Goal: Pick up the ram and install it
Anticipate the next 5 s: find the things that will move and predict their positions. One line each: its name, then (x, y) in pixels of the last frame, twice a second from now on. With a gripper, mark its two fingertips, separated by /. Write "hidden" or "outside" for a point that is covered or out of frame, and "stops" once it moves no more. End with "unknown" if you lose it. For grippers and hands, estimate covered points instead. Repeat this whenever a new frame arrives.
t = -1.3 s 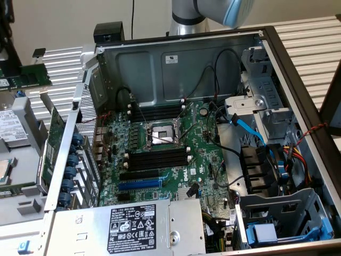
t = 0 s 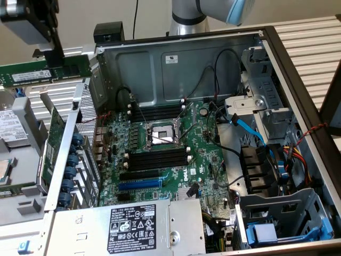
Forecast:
green RAM stick: (44, 71) (58, 68) (72, 64) (84, 58) (94, 53) (102, 49) (110, 45) (115, 43) (120, 42) (127, 41) (131, 41)
black two-finger gripper: (56, 67)/(56, 63) (69, 64)/(70, 60) (85, 59)/(85, 55) (97, 54)/(98, 50) (107, 49)/(108, 46) (115, 45)/(116, 42) (123, 42)/(123, 38) (128, 39)/(128, 36) (133, 38)/(133, 35) (140, 37)/(140, 34) (144, 38)/(144, 35)

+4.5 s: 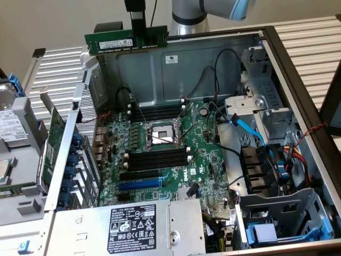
green RAM stick: (127, 41) (131, 41) (134, 44) (135, 48) (137, 53) (138, 59) (140, 64) (142, 69) (143, 75) (144, 80) (146, 85)
black two-finger gripper: (140, 37)/(140, 34) (144, 38)/(144, 35) (147, 41)/(147, 38) (148, 45)/(148, 42) (149, 50)/(149, 46) (150, 55)/(150, 52) (152, 61)/(152, 58) (154, 66)/(154, 63) (155, 72)/(155, 68) (156, 77)/(156, 74) (157, 83)/(157, 79)

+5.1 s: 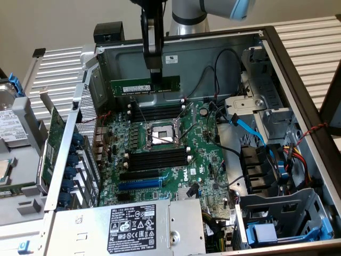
green RAM stick: (146, 86) (147, 90) (149, 93) (150, 96) (150, 98) (150, 99) (151, 104) (151, 109) (152, 113) (152, 117) (153, 121)
black two-finger gripper: (157, 84)/(157, 81) (158, 87)/(158, 84) (159, 91)/(159, 88) (160, 94)/(160, 90) (160, 95)/(160, 92) (160, 97)/(160, 93) (161, 102)/(161, 99) (161, 107)/(161, 104) (162, 111)/(162, 108) (162, 115)/(162, 112) (163, 120)/(163, 117)

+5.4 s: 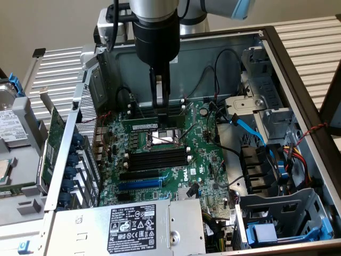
green RAM stick: (153, 124) (154, 128) (155, 130) (155, 133) (155, 136) (155, 140) (156, 143) (156, 144) (156, 145) (156, 147) (156, 149)
black two-finger gripper: (163, 123)/(163, 120) (163, 126)/(163, 123) (164, 129)/(164, 126) (164, 131)/(164, 128) (164, 135)/(164, 131) (164, 138)/(164, 135) (165, 141)/(165, 138) (165, 143)/(165, 139) (165, 144)/(165, 141) (165, 145)/(165, 142) (165, 147)/(165, 144)

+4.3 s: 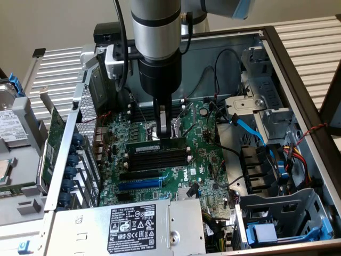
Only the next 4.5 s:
green RAM stick: (156, 146) (156, 148) (156, 150) (157, 151) (157, 153) stops
black two-finger gripper: (165, 145)/(165, 141) (165, 146)/(165, 143) (166, 148)/(166, 145) (166, 150)/(166, 147) (166, 151)/(166, 148) stops

